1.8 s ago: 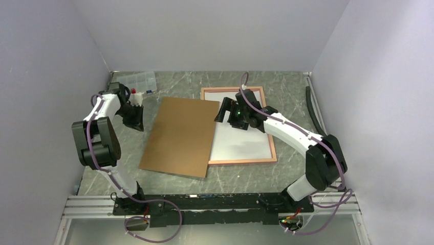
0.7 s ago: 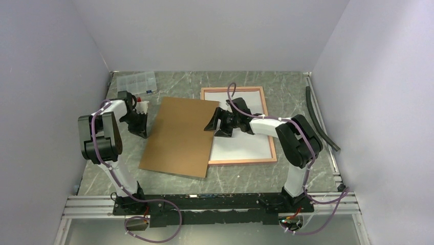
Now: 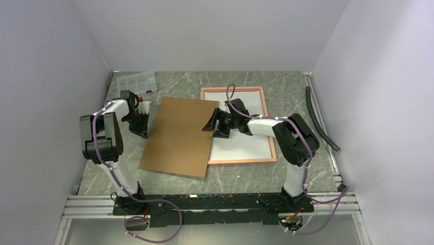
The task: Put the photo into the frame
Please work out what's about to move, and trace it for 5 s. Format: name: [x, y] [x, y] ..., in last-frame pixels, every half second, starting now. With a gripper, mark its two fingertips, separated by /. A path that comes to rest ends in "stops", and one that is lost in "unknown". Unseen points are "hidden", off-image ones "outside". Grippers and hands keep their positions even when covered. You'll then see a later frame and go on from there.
brown backing board: [182, 136] [179, 134] [177, 131] [172, 122] [166, 104] [161, 101] [155, 105] [151, 108] [153, 111] [157, 113] [160, 115]
robot's left gripper: [147, 138]/[147, 138] [147, 137]/[147, 138] [148, 136]/[149, 136] [136, 107]/[150, 119] [139, 121]/[147, 143] [146, 123]/[151, 141] [152, 121]/[153, 129] [152, 126]/[152, 126] [152, 124]/[152, 124] [154, 126]/[154, 126] [155, 129]/[155, 129]
robot's right gripper: [203, 130]/[211, 135] [198, 126]/[204, 132] [193, 127]/[195, 129] [194, 126]/[194, 126] [187, 102]/[187, 102] [185, 99]/[185, 100] [178, 104]/[178, 104] [176, 102]/[181, 115] [190, 123]/[200, 118] [208, 134]/[214, 112] [198, 129]/[200, 110]

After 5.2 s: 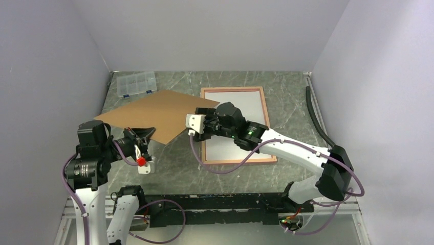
brown backing board: [160, 115] [158, 119] [153, 103] [187, 88] [217, 89] [231, 98] [239, 109] [243, 117] [241, 117] [239, 118] [237, 117]
robot's left gripper: [155, 129]/[155, 129] [154, 128]/[154, 128] [135, 78]/[147, 100] [116, 61]/[137, 80] [130, 81]/[147, 94] [146, 100]/[159, 112] [148, 107]/[160, 119] [148, 111]/[160, 121] stops
robot's right gripper: [193, 128]/[195, 113] [187, 120]/[187, 119] [189, 116]/[189, 116] [207, 87]/[208, 87] [237, 76]/[237, 76] [267, 87]/[267, 87] [266, 96]/[266, 96] [263, 101]/[263, 101] [259, 102]/[259, 102] [259, 100]/[259, 100] [257, 100]/[257, 100]

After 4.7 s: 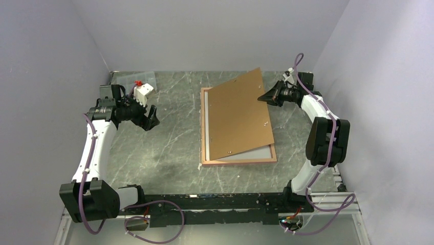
brown backing board: [239, 116] [235, 117] [226, 121] [214, 127] [202, 133] [199, 134] [199, 134] [199, 134] [199, 134] [203, 133] [204, 131]
wooden picture frame: [238, 125] [236, 126] [228, 128] [215, 131] [202, 134] [199, 135] [199, 135] [199, 135] [199, 135] [203, 134] [204, 131]
robot's left gripper: [147, 112]/[159, 122] [147, 113]/[160, 123] [148, 113]/[160, 123] [147, 118]/[159, 127] [141, 121]/[155, 129] [141, 123]/[154, 130] [139, 115]/[152, 122] [155, 139]/[161, 142] [162, 141]/[163, 141] [165, 131]/[166, 131] [169, 120]/[170, 120]
robot's right gripper: [259, 99]/[259, 99] [254, 100]/[254, 100] [244, 108]/[244, 108] [227, 116]/[228, 116] [218, 115]/[228, 122] [219, 114]/[235, 120] [225, 100]/[240, 106] [224, 131]/[238, 134] [226, 146]/[241, 150] [225, 142]/[239, 147] [227, 137]/[240, 144]

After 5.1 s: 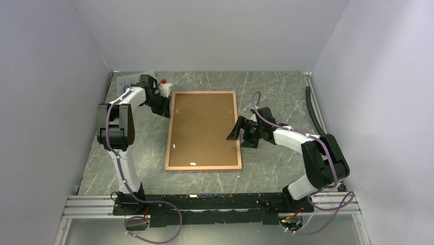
robot's left gripper: [170, 117]/[171, 117] [160, 121]/[164, 122] [165, 136]/[168, 137] [168, 139]/[170, 139] stops
robot's right gripper: [227, 138]/[240, 145] [222, 124]/[235, 128] [183, 133]/[194, 132] [173, 143]/[182, 141] [172, 147]/[180, 145] [169, 147]/[177, 146] [168, 148]/[175, 147] [167, 148]/[174, 147] [165, 147]/[172, 146] [167, 144]/[173, 142] [171, 148]/[177, 146]

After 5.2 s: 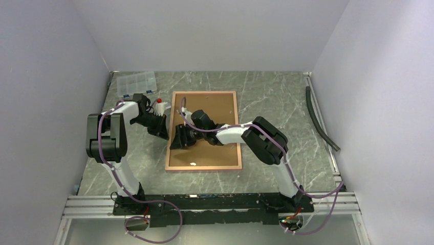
robot's right gripper: [170, 148]/[177, 146] [169, 148]/[175, 146] [168, 148]/[173, 147] [168, 148]/[173, 146] [167, 147]/[173, 145] [167, 146]/[172, 145] [169, 140]/[176, 138] [175, 140]/[183, 136] [170, 155]/[178, 150] [165, 151]/[173, 147] [165, 150]/[173, 146]

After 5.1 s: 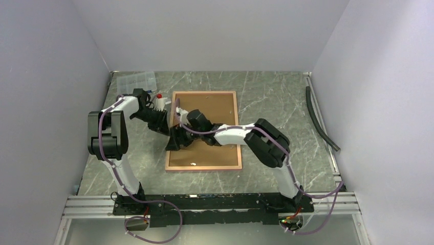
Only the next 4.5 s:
robot's left gripper: [168, 134]/[170, 134] [165, 113]/[169, 113] [170, 118]/[171, 117] [171, 119]/[172, 119] stops
robot's right gripper: [167, 148]/[176, 143] [186, 106]/[195, 105] [181, 108]/[189, 108] [177, 109]/[184, 109] [176, 110]/[183, 109] [175, 111]/[181, 111] [175, 111]/[181, 110] [173, 113]/[178, 112] [175, 114]/[179, 115] [178, 106]/[184, 107]

